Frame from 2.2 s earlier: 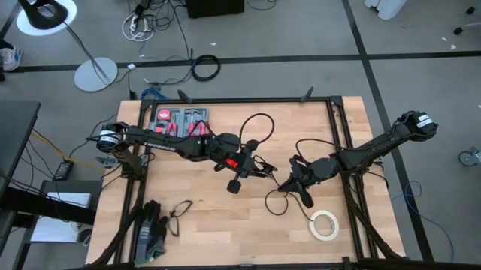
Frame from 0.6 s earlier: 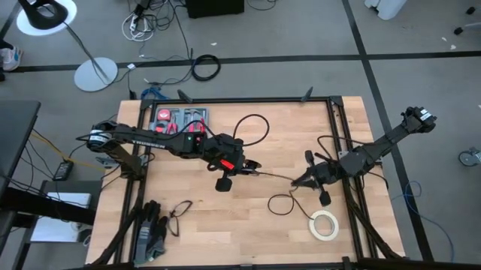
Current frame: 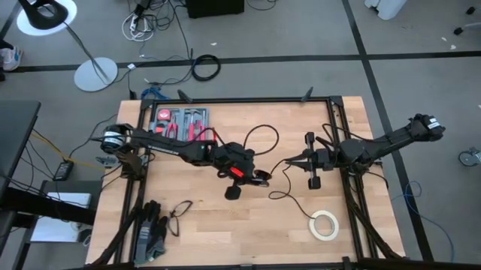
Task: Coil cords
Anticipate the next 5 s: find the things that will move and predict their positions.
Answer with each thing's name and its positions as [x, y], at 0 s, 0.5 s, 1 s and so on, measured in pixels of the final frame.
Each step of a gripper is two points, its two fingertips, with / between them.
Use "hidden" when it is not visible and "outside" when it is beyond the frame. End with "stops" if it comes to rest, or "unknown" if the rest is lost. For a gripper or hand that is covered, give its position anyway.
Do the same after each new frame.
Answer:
black cord: [282, 186] [282, 189] [281, 191] [282, 193] [283, 195] [283, 197] [283, 198] [283, 197] [283, 200] [282, 196] [282, 195]
robot's left gripper: [257, 185]/[257, 185] [266, 190]/[266, 190] [268, 189]/[268, 189] [271, 188]/[271, 188] [274, 184]/[274, 184] [270, 182]/[270, 182] [264, 182]/[264, 182] [265, 182]/[265, 182] [262, 181]/[262, 181] [264, 178]/[264, 178] [266, 177]/[266, 177]
robot's right gripper: [286, 161]/[286, 161] [276, 161]/[276, 160] [268, 168]/[268, 168] [268, 169]/[268, 169] [271, 176]/[271, 176] [277, 188]/[277, 187] [282, 190]/[282, 190] [285, 190]/[284, 188] [286, 191]/[284, 188] [281, 186]/[281, 182] [276, 189]/[276, 186]

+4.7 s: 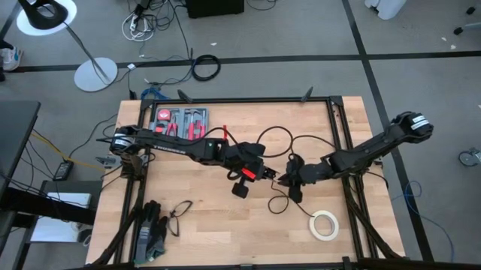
black cord: [282, 195] [282, 195] [282, 195] [282, 196] [284, 197] [287, 193] [287, 188] [285, 187] [279, 187] [275, 187] [283, 187]
robot's right gripper: [279, 184]/[280, 180] [274, 191]/[275, 188] [271, 187]/[272, 184] [271, 186]/[271, 186] [282, 195]/[282, 195] [291, 194]/[291, 193] [290, 181]/[290, 181] [285, 184]/[285, 184] [271, 175]/[271, 175] [275, 177]/[275, 177] [278, 174]/[278, 173]

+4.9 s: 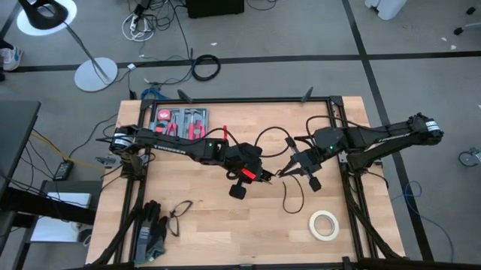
black cord: [284, 187] [280, 187] [277, 186] [273, 186] [275, 186] [268, 178] [266, 172] [266, 170] [268, 169] stops
robot's left gripper: [261, 182]/[261, 182] [265, 189]/[265, 189] [267, 189]/[267, 189] [267, 189]/[267, 189] [268, 190]/[268, 190] [268, 193]/[268, 193] [268, 192]/[268, 192] [269, 191]/[269, 191] [270, 190]/[270, 190] [273, 187]/[273, 187] [276, 183]/[276, 183]
robot's right gripper: [279, 176]/[279, 176] [276, 174]/[276, 173] [265, 172]/[265, 171] [264, 167]/[264, 166] [264, 164]/[262, 159] [268, 166]/[267, 161] [274, 166]/[273, 162] [275, 172]/[274, 168] [273, 174]/[273, 170] [271, 172]/[271, 169] [271, 169]/[271, 167]

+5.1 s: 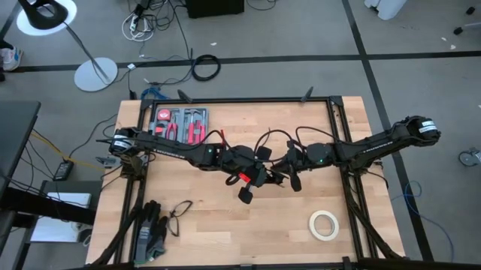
black cord: [270, 167] [271, 170] [274, 179] [277, 186] [276, 184] [272, 184] [268, 184] [264, 185] [265, 186] [270, 187] [278, 191]
robot's left gripper: [276, 182]/[276, 182] [273, 183]/[273, 183] [268, 183]/[268, 183] [268, 181]/[268, 181] [270, 184]/[270, 184] [272, 194]/[272, 194] [275, 197]/[275, 197] [275, 200]/[275, 200] stops
robot's right gripper: [271, 169]/[271, 168] [278, 185]/[278, 185] [287, 197]/[287, 197] [300, 201]/[300, 201] [301, 195]/[301, 194] [291, 183]/[291, 183] [280, 176]/[280, 176] [270, 171]/[270, 170] [272, 173]/[272, 173] [273, 176]/[271, 172] [274, 178]/[272, 175]

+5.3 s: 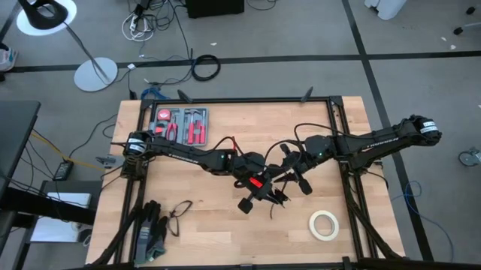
robot's left gripper: [277, 203]/[277, 203] [277, 206]/[277, 206] [278, 205]/[278, 205] [278, 205]/[278, 205] [280, 204]/[280, 204] [271, 205]/[271, 205] [261, 201]/[261, 201] [257, 199]/[257, 199] [262, 194]/[262, 194] [271, 188]/[271, 188] [272, 187]/[272, 187]
robot's right gripper: [274, 181]/[272, 177] [279, 183]/[277, 179] [281, 183]/[280, 180] [275, 174]/[275, 174] [269, 175]/[269, 175] [278, 177]/[278, 174] [294, 189]/[293, 186] [304, 186]/[304, 183] [298, 180]/[297, 177] [285, 168]/[284, 164] [283, 172]/[283, 168]

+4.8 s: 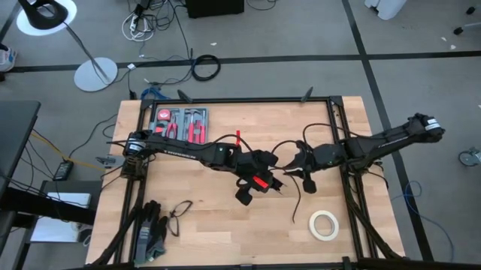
robot's right gripper: [284, 173]/[283, 169] [282, 171]/[281, 167] [284, 168]/[285, 164] [283, 167]/[284, 163] [283, 164]/[283, 160] [277, 167]/[277, 163] [281, 166]/[281, 166] [286, 182]/[286, 182] [292, 197]/[292, 197] [291, 186]/[291, 186] [289, 182]/[289, 182]

